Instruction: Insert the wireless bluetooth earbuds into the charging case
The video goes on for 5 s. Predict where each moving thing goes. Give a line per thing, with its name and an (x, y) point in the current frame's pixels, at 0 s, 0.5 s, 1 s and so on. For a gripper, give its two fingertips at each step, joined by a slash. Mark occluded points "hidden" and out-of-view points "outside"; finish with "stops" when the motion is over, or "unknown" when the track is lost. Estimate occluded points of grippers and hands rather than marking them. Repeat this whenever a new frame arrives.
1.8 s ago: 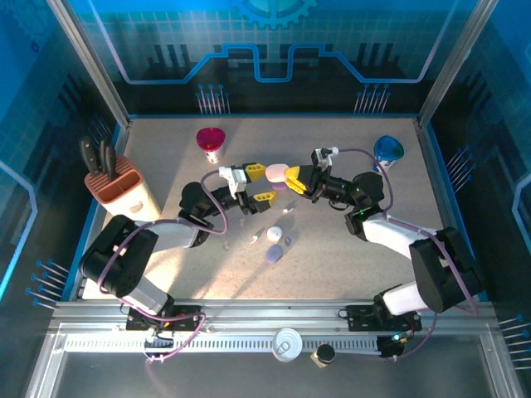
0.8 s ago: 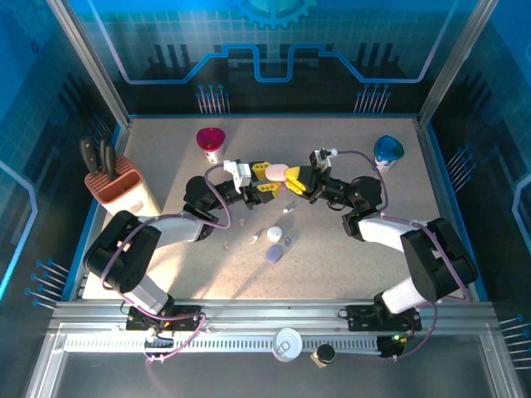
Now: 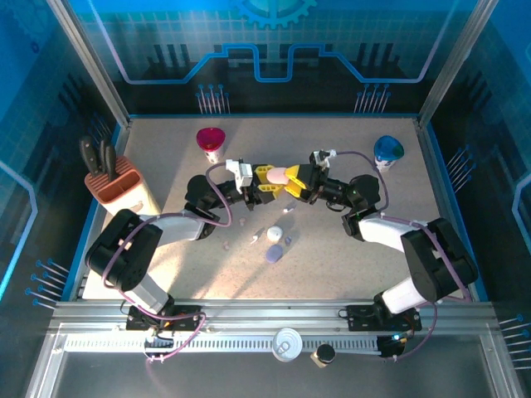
pink charging case: (279, 175) (276, 189) (274, 195) (274, 197) (273, 197) (273, 197) (274, 196) stops
robot's left gripper: (280, 173)/(283, 184) (278, 187)/(279, 198) (275, 196)/(276, 206) (274, 200)/(275, 211) (275, 201)/(275, 212) (275, 201)/(275, 212) (276, 196)/(277, 213) (277, 194)/(278, 210) stops
robot's right gripper: (286, 173)/(283, 180) (286, 178)/(296, 179) (276, 208)/(291, 186) (284, 191)/(302, 173) (283, 193)/(298, 177) (278, 194)/(283, 187) (281, 189)/(281, 189) stops

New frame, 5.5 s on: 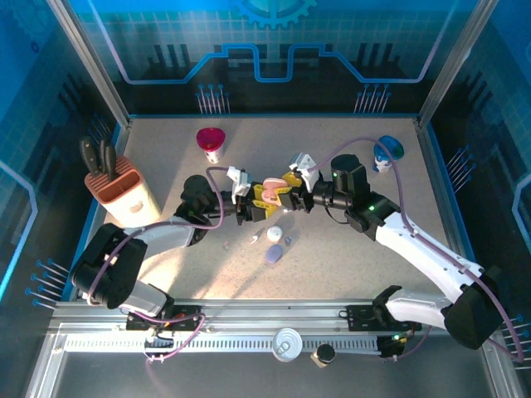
pink charging case: (275, 192) (265, 185) (254, 183) (233, 169) (212, 156) (199, 150) (195, 149) stops
robot's left gripper: (277, 196)/(277, 205) (268, 189)/(270, 198) (258, 186)/(260, 196) (239, 174)/(242, 182) (215, 160)/(220, 166) (204, 154)/(210, 160) (200, 154)/(207, 159) stops
robot's right gripper: (276, 191)/(283, 180) (287, 181)/(301, 166) (282, 184)/(296, 183) (250, 206)/(264, 203) (241, 219)/(256, 211) (235, 223)/(250, 211) (240, 226)/(252, 212) (255, 220)/(268, 208) (243, 220)/(256, 208) (243, 219)/(251, 216) (241, 219)/(246, 218)

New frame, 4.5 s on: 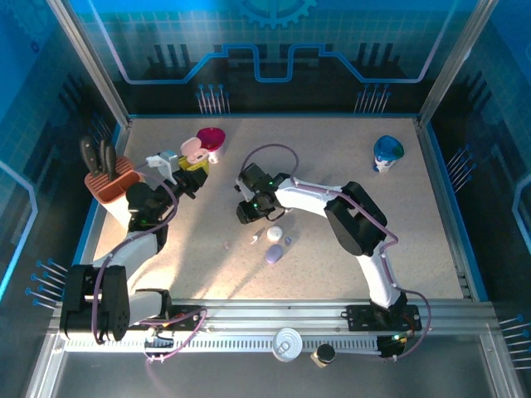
pink charging case: (194, 151) (195, 151) (195, 151) (204, 156) (222, 165) (228, 169) (228, 170) (230, 171) (231, 172) (231, 172) (225, 167)
robot's left gripper: (199, 156)/(206, 160) (199, 156)/(206, 160) (199, 157)/(206, 161) (203, 157)/(210, 162) (228, 172)/(234, 179) (230, 174)/(236, 181) (231, 175)/(237, 182) (233, 176)/(238, 183) (234, 177)/(240, 184) (234, 177)/(240, 184) (229, 173)/(235, 179)
robot's right gripper: (243, 219)/(251, 216) (241, 219)/(246, 218) (243, 218)/(247, 217) (268, 213)/(273, 212) (316, 232)/(321, 232) (310, 231)/(320, 233) (304, 228)/(315, 230) (307, 214)/(321, 216) (308, 220)/(320, 222) (311, 224)/(325, 225) (310, 217)/(322, 211)

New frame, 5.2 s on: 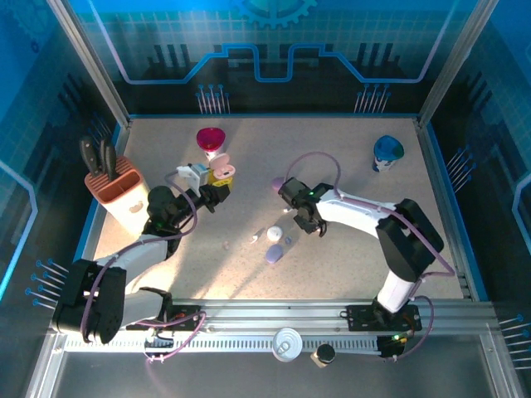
pink charging case: (222, 166) (222, 166) (222, 166) (232, 174) (246, 183) (258, 190) (264, 197) (266, 200) (266, 199) (266, 198) (246, 175)
pink earbud: (318, 228) hidden hidden hidden (314, 220) (304, 213) (282, 207) (271, 205) (270, 204) (270, 203) (251, 181)
robot's left gripper: (224, 171)/(231, 177) (224, 171)/(231, 177) (224, 171)/(231, 177) (229, 175)/(235, 181) (247, 189)/(252, 196) (259, 193)/(263, 201) (266, 202)/(269, 211) (268, 205)/(270, 215) (268, 204)/(270, 214) (268, 203)/(270, 213) (242, 168)/(247, 176)
robot's right gripper: (312, 223)/(322, 216) (315, 229)/(322, 222) (318, 228)/(322, 224) (317, 223)/(321, 220) (316, 219)/(320, 219) (308, 211)/(313, 212) (283, 207)/(287, 206) (273, 203)/(276, 201) (273, 206)/(276, 204) (274, 204)/(284, 197) (270, 215)/(282, 208)

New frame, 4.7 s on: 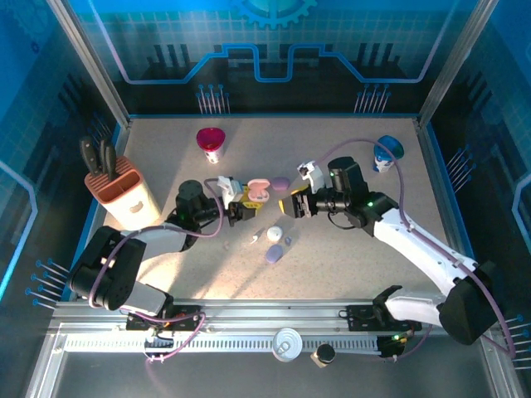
pink charging case: (258, 191) (236, 162) (220, 145) (219, 146) (219, 147) (219, 146) (216, 145) (215, 144) (215, 144) (218, 147) (223, 149)
pink earbud: (263, 196) (241, 168) (226, 151) (224, 152) (225, 152) (225, 151) (222, 150) (221, 149) (221, 149) (225, 151) (229, 154)
pink earbud: (226, 245) (226, 245) (226, 245) (226, 245) (227, 246) (228, 247) (228, 247) (230, 246) (233, 245) hidden (309, 236)
robot's left gripper: (259, 194)/(262, 203) (236, 158)/(242, 165) (221, 148)/(229, 155) (221, 152)/(228, 158) (221, 152)/(229, 158) (221, 152)/(229, 158) (216, 149)/(224, 155) (216, 150)/(225, 155) (217, 150)/(225, 155) (220, 152)/(228, 158) (226, 155)/(233, 162)
robot's right gripper: (281, 203)/(292, 196) (259, 225)/(271, 221) (232, 236)/(241, 234) (224, 242)/(231, 241) (223, 242)/(227, 242) (226, 239)/(229, 239) (225, 242)/(232, 240) (225, 246)/(232, 245) (226, 245)/(229, 245) (270, 219)/(274, 218) (308, 235)/(312, 235)

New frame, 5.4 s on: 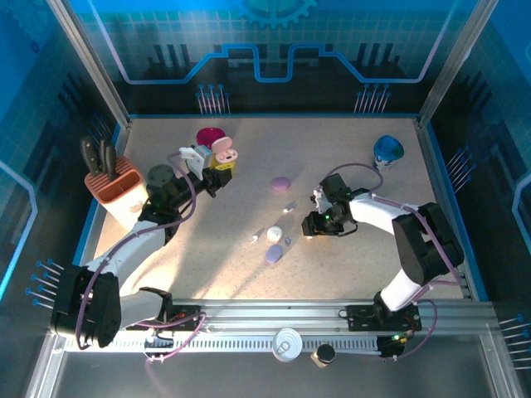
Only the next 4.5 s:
pink charging case: (224, 150) (225, 150) (226, 150) (226, 150) (225, 149) (224, 148) (222, 147) (228, 152) (248, 164) (267, 177)
pink earbud: (231, 155) (231, 155) (231, 155) (232, 155) (232, 154) (230, 153) (228, 152) (234, 156) (252, 167) (271, 179)
pink earbud: (309, 236) hidden hidden hidden hidden hidden hidden hidden hidden (282, 185)
robot's left gripper: (226, 156)/(233, 162) (227, 157)/(234, 163) (227, 156)/(234, 162) (227, 156)/(234, 162) (228, 155)/(235, 161) (223, 154)/(230, 159) (222, 153)/(229, 158) (222, 153)/(229, 158) (237, 162)/(243, 169) (267, 177)/(272, 186)
robot's right gripper: (306, 233)/(317, 233) (308, 229)/(319, 227) (309, 234)/(317, 233) (313, 234)/(323, 233) (317, 233)/(326, 232) (318, 227)/(329, 223) (314, 233)/(322, 229) (319, 234)/(322, 232) (306, 211)/(311, 210) (292, 186)/(294, 185)

